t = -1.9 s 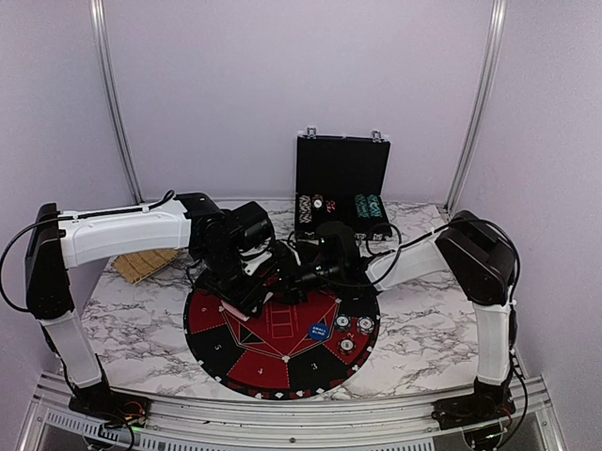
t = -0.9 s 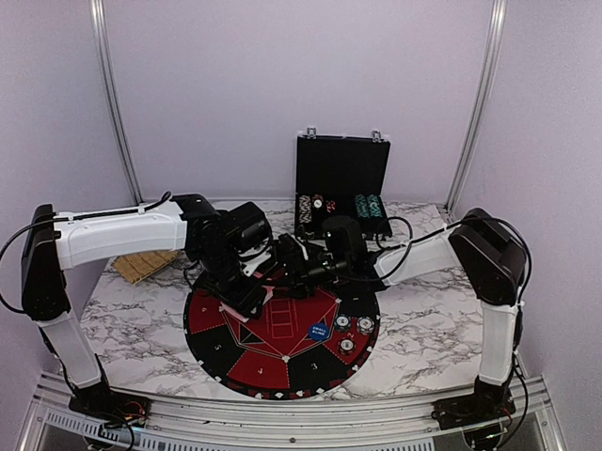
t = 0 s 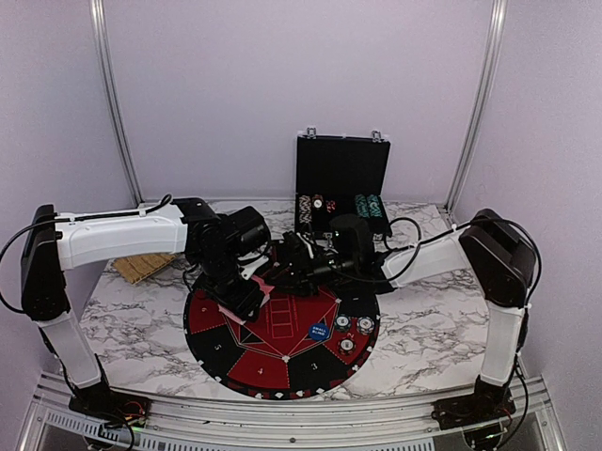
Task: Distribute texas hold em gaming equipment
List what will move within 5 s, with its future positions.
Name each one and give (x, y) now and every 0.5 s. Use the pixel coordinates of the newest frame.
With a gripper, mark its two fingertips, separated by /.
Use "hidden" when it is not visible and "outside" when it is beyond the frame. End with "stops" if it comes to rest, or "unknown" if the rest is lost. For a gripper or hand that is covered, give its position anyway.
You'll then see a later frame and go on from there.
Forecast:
red-backed playing card: (251, 295) (251, 294) (251, 293) (260, 287) (281, 279) (304, 302) (310, 343) (310, 366) stops
right gripper: (265, 279)/(272, 288) (266, 280)/(269, 284) (268, 279)/(270, 283) (279, 274)/(280, 278) (300, 268)/(301, 272) (321, 289)/(322, 293) (324, 328)/(325, 331) (321, 345)/(325, 351) (318, 332)/(325, 340) (303, 288)/(313, 302) (278, 277)/(288, 295)

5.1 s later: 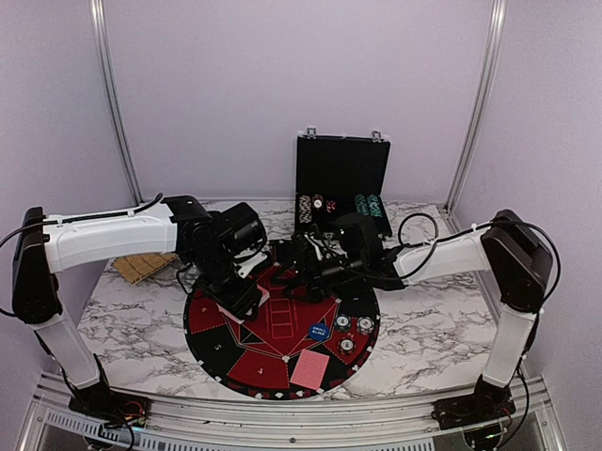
red-backed playing card: (243, 299) (243, 299) (244, 297) (244, 296) (246, 290) (248, 288) (249, 287) (250, 287) (250, 287) (253, 283) (260, 276)
right gripper: (273, 277)/(282, 295) (261, 281)/(270, 298) (255, 281)/(263, 301) (254, 281)/(262, 301) (259, 282)/(267, 296) (260, 278)/(270, 292) (264, 275)/(273, 287) (265, 273)/(269, 279) (266, 274)/(268, 278) (270, 271)/(271, 275) (277, 264)/(278, 268)

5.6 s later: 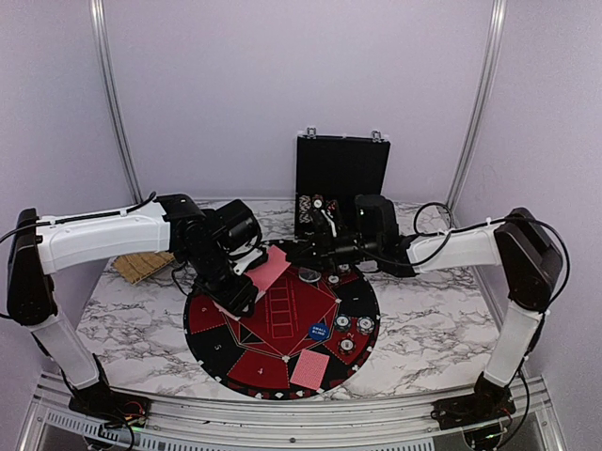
deck of red-backed cards: (239, 298) (236, 298) (228, 294) (215, 282) (213, 281) (213, 280) (213, 280) (213, 281) (228, 287) (239, 290) (243, 290)
red-backed playing card: (268, 268) (276, 263) (278, 256) (252, 248) (215, 266) hidden hidden hidden hidden hidden hidden
red-backed playing card: (239, 296) (236, 296) (228, 292) (215, 281) (213, 279) (213, 278) (213, 278) (213, 279) (228, 285) (239, 288) (243, 288)
left gripper: (247, 316)/(223, 293) (244, 316)/(220, 293) (236, 312)/(212, 290) (223, 298)/(200, 278) (221, 297)/(198, 276) (221, 296)/(198, 275) (221, 297)/(198, 276) (222, 298)/(198, 276) (237, 304)/(212, 283) (247, 307)/(223, 285) (251, 307)/(227, 286)
right gripper: (286, 256)/(287, 260) (294, 252)/(295, 256) (294, 246)/(295, 249) (264, 238)/(266, 242) (226, 255)/(228, 260) (224, 255)/(227, 263) (234, 246)/(239, 257) (253, 234)/(260, 245) (274, 249)/(282, 263) (277, 263)/(285, 278) (267, 267)/(275, 283)

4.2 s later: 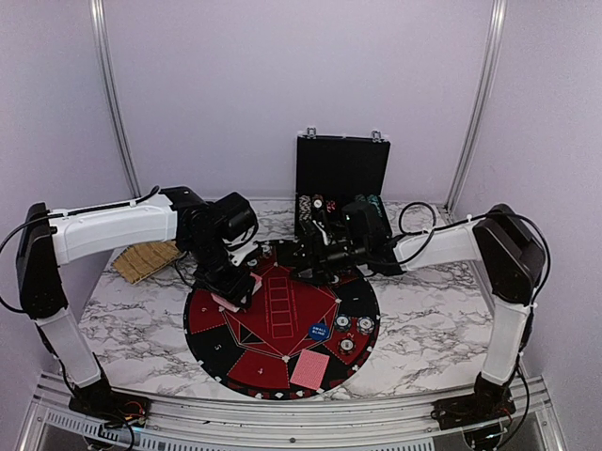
red-backed playing card: (236, 288) (241, 288) (243, 288) (243, 288) (243, 288) (244, 286) (247, 283) (249, 282) (249, 282) (249, 282) (255, 277)
right gripper: (283, 261)/(291, 276) (273, 264)/(280, 279) (263, 271)/(270, 287) (256, 275)/(263, 292) (256, 277)/(262, 292) (258, 276)/(265, 288) (261, 272)/(268, 283) (263, 269)/(269, 278) (264, 270)/(267, 275) (264, 271)/(266, 274) (272, 265)/(273, 269)

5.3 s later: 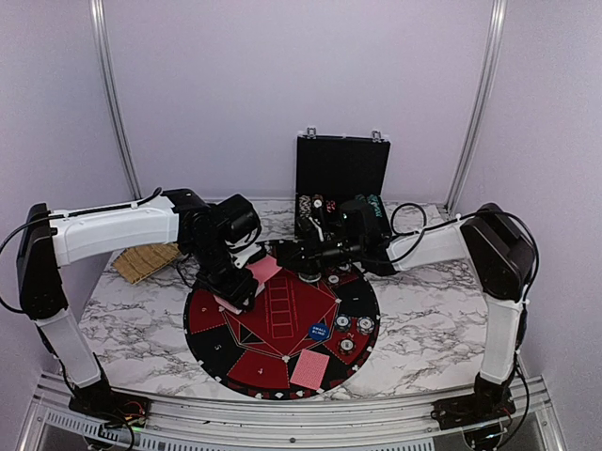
red-backed playing card: (260, 273) (270, 266) (280, 260) (291, 255) (306, 252) (302, 244) (304, 246) (301, 250) (299, 254) stops
right gripper: (277, 261)/(277, 265) (287, 255)/(288, 259) (297, 250)/(298, 253) (308, 246)/(309, 250) (321, 242)/(321, 246) (315, 235)/(316, 239) (316, 237)/(317, 241) (314, 239)/(316, 244) (312, 240)/(315, 248) (306, 236)/(312, 248) (297, 241)/(304, 256)

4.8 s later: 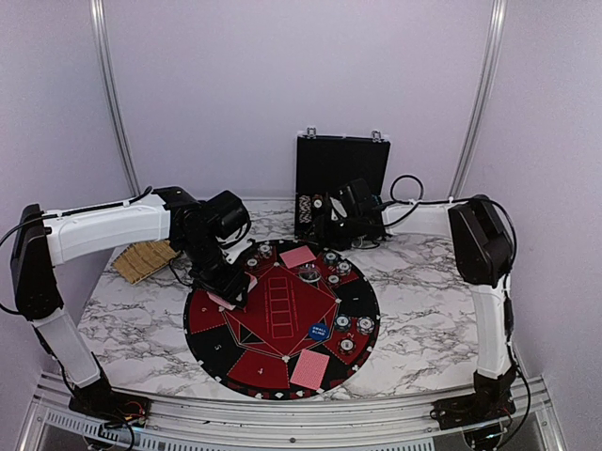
red-backed playing card: (232, 286) (236, 289) (239, 289) (241, 289) (241, 289) (241, 289) (241, 289) (243, 287) (247, 283) (249, 282) (253, 279)
right gripper: (301, 231)/(308, 245) (291, 256)/(299, 271) (278, 264)/(287, 279) (265, 269)/(274, 284) (254, 274)/(262, 291) (255, 276)/(262, 290) (256, 277)/(262, 289) (258, 276)/(264, 287) (260, 273)/(268, 284) (263, 271)/(268, 278) (269, 268)/(271, 272)

